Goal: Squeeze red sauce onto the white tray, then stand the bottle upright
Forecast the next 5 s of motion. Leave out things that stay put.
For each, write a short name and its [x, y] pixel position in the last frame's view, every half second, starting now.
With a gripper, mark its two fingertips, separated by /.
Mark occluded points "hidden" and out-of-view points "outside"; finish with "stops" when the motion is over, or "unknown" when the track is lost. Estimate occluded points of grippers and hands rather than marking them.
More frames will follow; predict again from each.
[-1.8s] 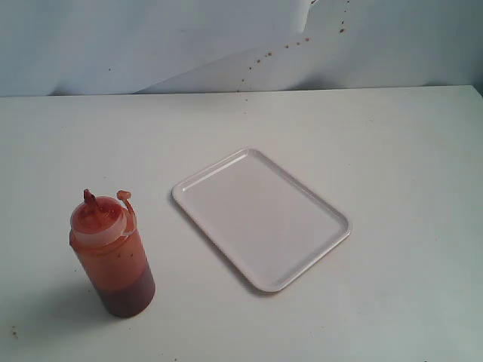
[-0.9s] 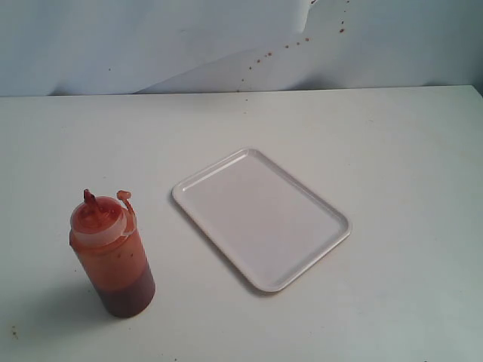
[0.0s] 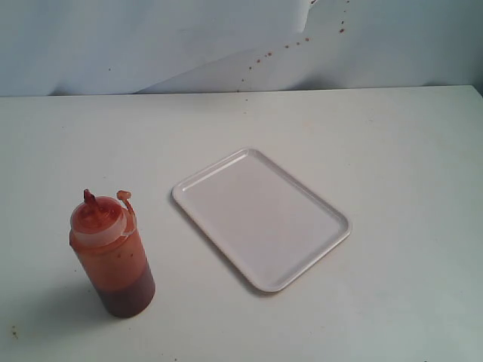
robot's left gripper: outside outside outside outside outside [33, 199]/[33, 199] outside outside [4, 158]/[4, 158] [49, 243]/[49, 243] [77, 293]/[77, 293]

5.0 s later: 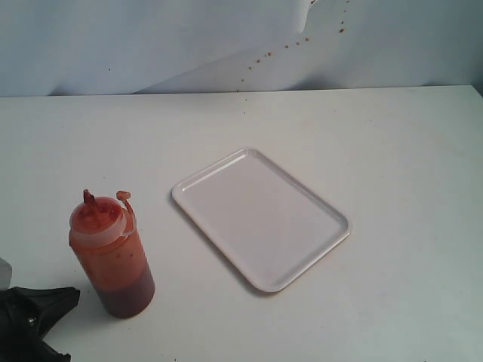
red sauce squeeze bottle: [112, 256] [114, 255] [115, 253] [118, 243] [123, 224] [125, 222] [125, 222] [125, 222] stops
robot's left gripper: [77, 293]/[77, 293] [86, 311]/[86, 311] [112, 322]/[112, 322] [119, 298]/[119, 298] [114, 262]/[114, 262] [85, 251]/[129, 283] [94, 229]/[141, 262] [115, 228]/[156, 265] [131, 218]/[167, 257] stops

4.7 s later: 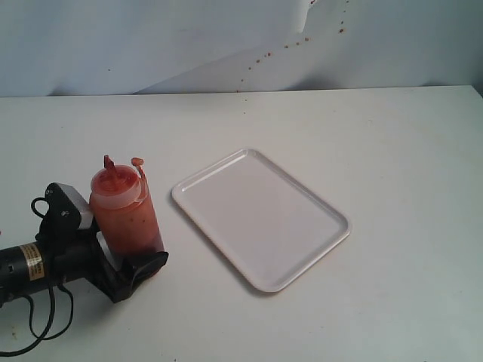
red sauce squeeze bottle: [128, 220] [128, 220] [129, 220] [130, 220] [130, 220] [130, 220] [128, 212] [121, 180] [140, 150] [177, 129] [205, 114]
robot's left gripper: [132, 215]/[168, 255] [142, 225]/[164, 255] [142, 226]/[164, 257] [143, 226]/[165, 256] [143, 226]/[165, 256] [143, 225]/[165, 255] [141, 214]/[163, 248] [132, 182]/[158, 215] [131, 119]/[160, 153] [171, 110]/[192, 146] [172, 90]/[188, 131]
robot's right gripper: outside outside outside outside outside outside outside outside outside [451, 133]/[451, 133] [364, 148]/[364, 148]

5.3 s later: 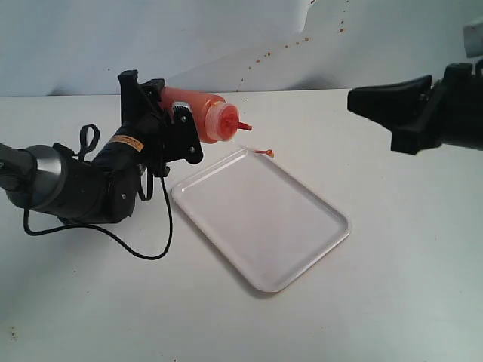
red sauce squeeze bottle: [198, 115] [209, 128] [210, 94] [216, 97] [223, 100] [227, 100] [230, 98] [232, 97] [233, 98] [236, 98] [238, 98]
robot's left gripper: [163, 82]/[176, 121] [199, 86]/[194, 118] [202, 48]/[194, 81] [215, 26]/[205, 60] [225, 49]/[212, 79] [225, 49]/[212, 79] [225, 51]/[212, 81] [226, 51]/[212, 81] [226, 51]/[213, 81] [231, 52]/[216, 81] [234, 54]/[219, 82]
robot's right gripper: [350, 104]/[350, 104] [326, 84]/[326, 84] [329, 82]/[329, 82] [327, 87]/[327, 87] [271, 113]/[271, 113] [241, 127]/[241, 127] [240, 133]/[240, 133] [292, 92]/[294, 90] [272, 119]/[303, 86] [247, 123]/[280, 81] [234, 132]/[258, 102]

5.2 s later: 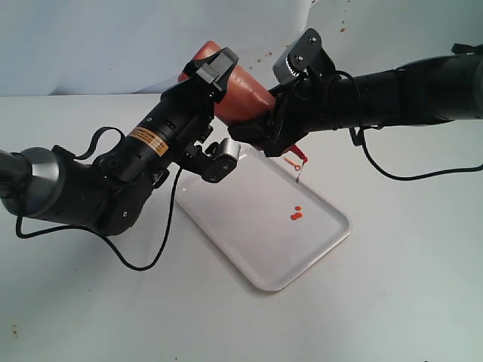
robot's left gripper: [234, 54]/[219, 83] [234, 54]/[219, 83] [233, 54]/[218, 83] [229, 53]/[215, 82] [228, 53]/[214, 82] [228, 53]/[214, 82] [228, 53]/[214, 82] [227, 53]/[213, 82] [227, 53]/[213, 82] [227, 53]/[213, 82] [224, 52]/[210, 82]
robot's right gripper: [236, 131]/[256, 106] [236, 132]/[256, 106] [235, 132]/[256, 106] [230, 136]/[264, 100] [232, 132]/[265, 96] [241, 135]/[262, 109] [241, 135]/[262, 109] [234, 133]/[265, 99] [236, 142]/[267, 101] [238, 147]/[266, 104] [240, 139]/[271, 98]

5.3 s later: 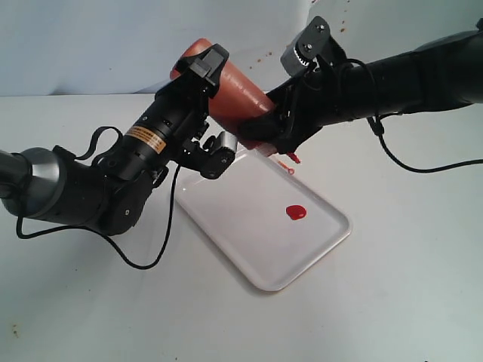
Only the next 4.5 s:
red sauce squeeze bottle: [229, 97] [228, 97] [227, 97] [219, 93] [209, 114] [180, 121] [164, 125] [152, 129] [140, 133] [143, 136]
robot's left gripper: [223, 51]/[210, 81] [222, 50]/[209, 81] [222, 50]/[209, 81] [209, 47]/[198, 79] [193, 68]/[185, 102] [143, 97]/[161, 136] [116, 129]/[154, 160] [107, 132]/[152, 146] [136, 147]/[169, 161] [150, 155]/[180, 168]
robot's right gripper: [242, 133]/[261, 106] [234, 134]/[264, 94] [244, 123]/[275, 79] [296, 83]/[297, 83] [325, 72]/[325, 72] [326, 70]/[326, 70] [325, 69]/[325, 69] [324, 68]/[324, 68] [304, 70]/[304, 70] [240, 132]/[271, 90]

